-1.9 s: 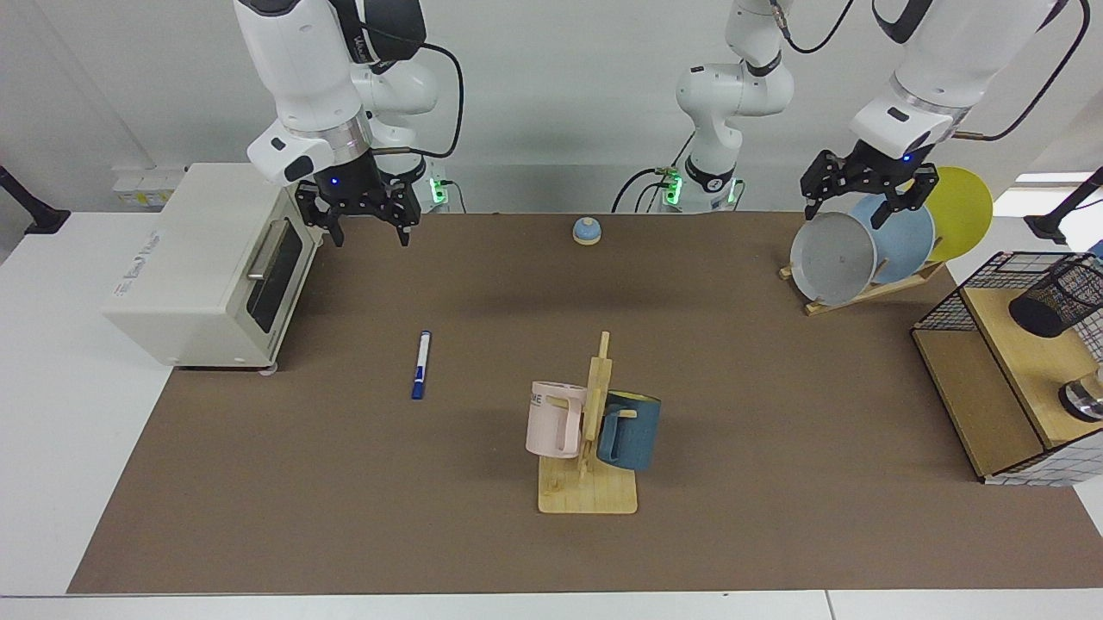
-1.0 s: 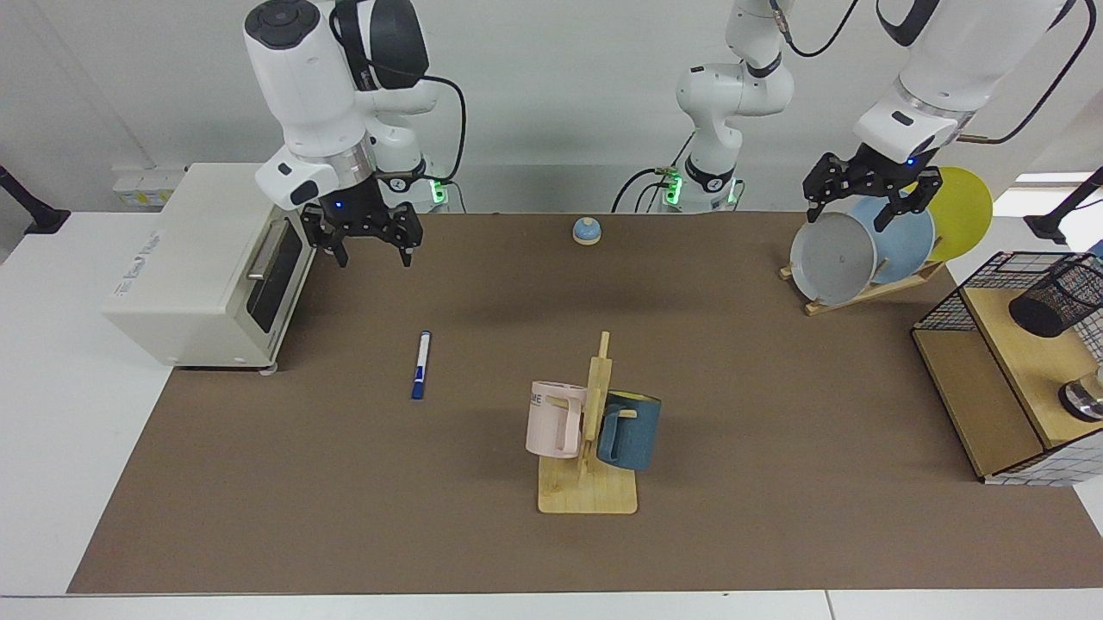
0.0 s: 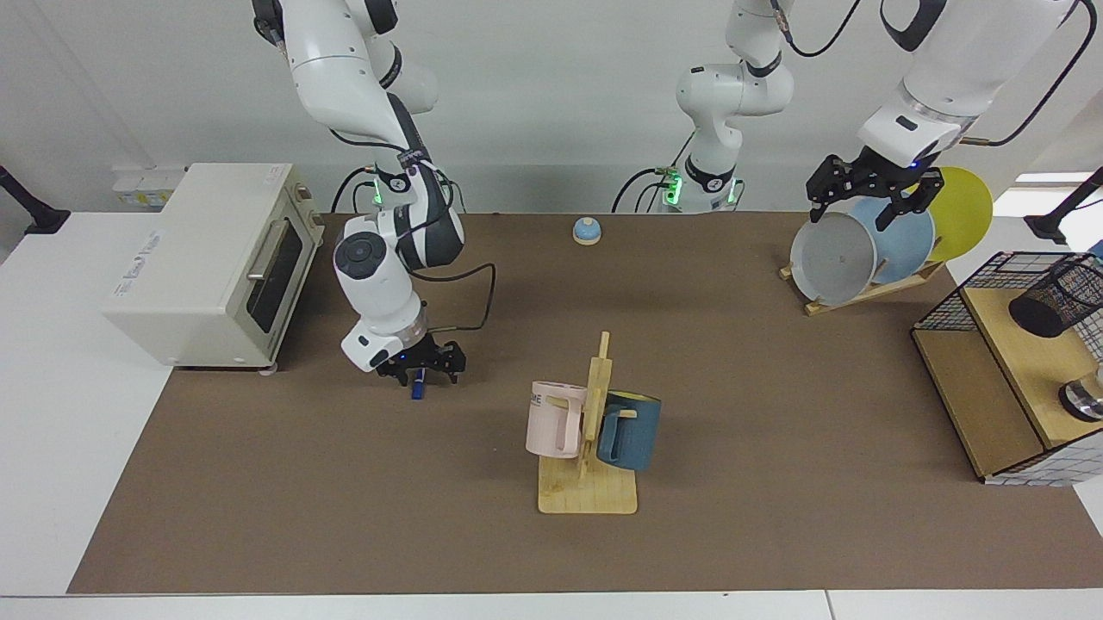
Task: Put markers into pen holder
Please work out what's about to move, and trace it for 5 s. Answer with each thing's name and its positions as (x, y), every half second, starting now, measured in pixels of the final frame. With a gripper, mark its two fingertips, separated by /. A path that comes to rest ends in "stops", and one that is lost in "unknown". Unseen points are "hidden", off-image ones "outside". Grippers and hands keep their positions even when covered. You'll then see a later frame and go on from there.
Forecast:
blue and white marker: (420, 365) (420, 365) (420, 365) (424, 364) (421, 356) (397, 309) (400, 279) (504, 247) (583, 233) (630, 243) (647, 247)
robot's left gripper: (815, 219)/(877, 227) (813, 218)/(874, 225) (812, 218)/(873, 225) (812, 219)/(873, 226) (813, 219)/(874, 226) (812, 219)/(873, 226) (813, 219)/(874, 227) (809, 222)/(873, 239) (783, 219)/(836, 254) (693, 224)/(726, 266) (656, 234)/(684, 276)
robot's right gripper: (408, 383)/(454, 380) (404, 385)/(450, 382) (412, 386)/(442, 384) (421, 387)/(429, 386) (418, 378)/(427, 378) (391, 325)/(401, 325) (389, 295)/(400, 295) (497, 261)/(505, 265) (567, 245)/(572, 250) (612, 255)/(616, 261) (623, 258)/(626, 264)

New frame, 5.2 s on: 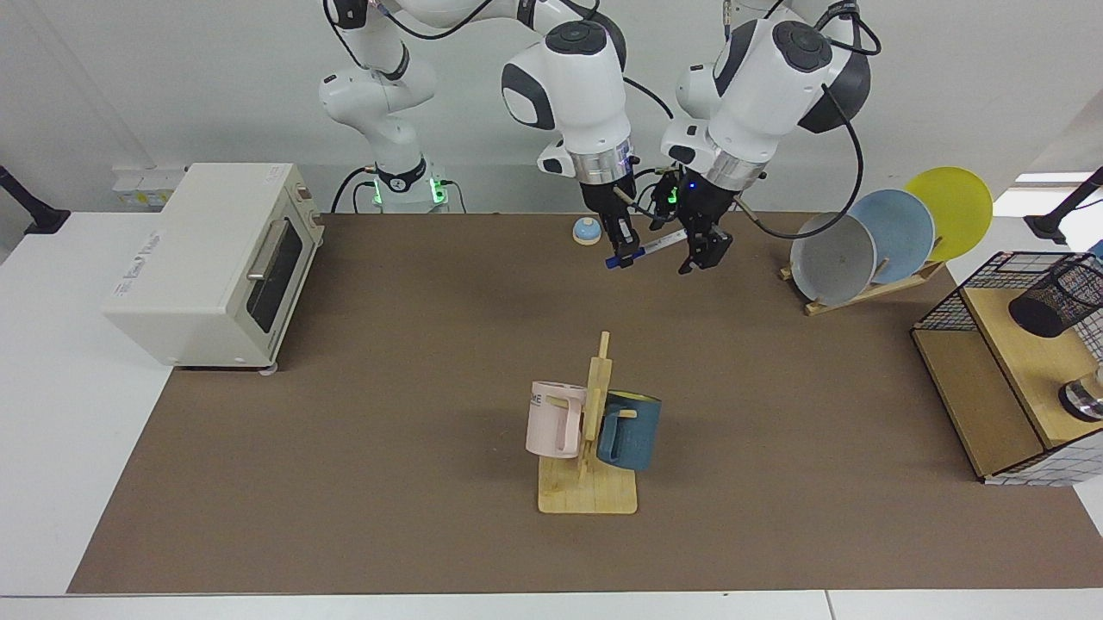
blue and white marker: (648, 248) (648, 250) (648, 251) (663, 246) (730, 271) (834, 279) (944, 263) (1038, 245) (1091, 251) hidden hidden
robot's left gripper: (654, 232)/(682, 272) (661, 239)/(672, 254) (666, 242)/(671, 250) (670, 244)/(676, 251) (744, 261)/(751, 268) (845, 263)/(855, 269) (966, 240)/(978, 244) (1084, 212)/(1097, 217) outside outside outside
robot's right gripper: (623, 259)/(626, 265) (623, 262)/(626, 268) (625, 262)/(629, 269) (597, 260)/(618, 292) (478, 281)/(522, 301) (394, 274)/(450, 279) (375, 250)/(436, 250) (376, 227)/(434, 228) (362, 230)/(420, 233) stops

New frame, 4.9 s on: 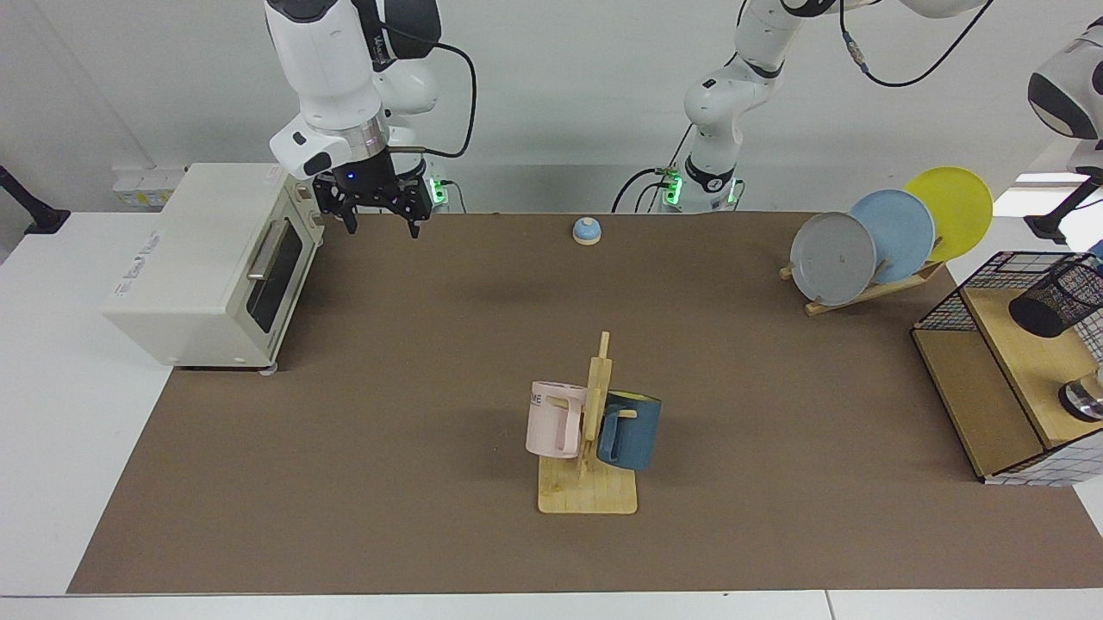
blue and white marker: hidden (1101, 269) (1099, 281) (1087, 288) (1068, 300) stops
robot's left gripper: outside outside outside outside outside outside outside outside (965, 187)/(1033, 212) (902, 195)/(967, 207) (869, 202)/(930, 209)

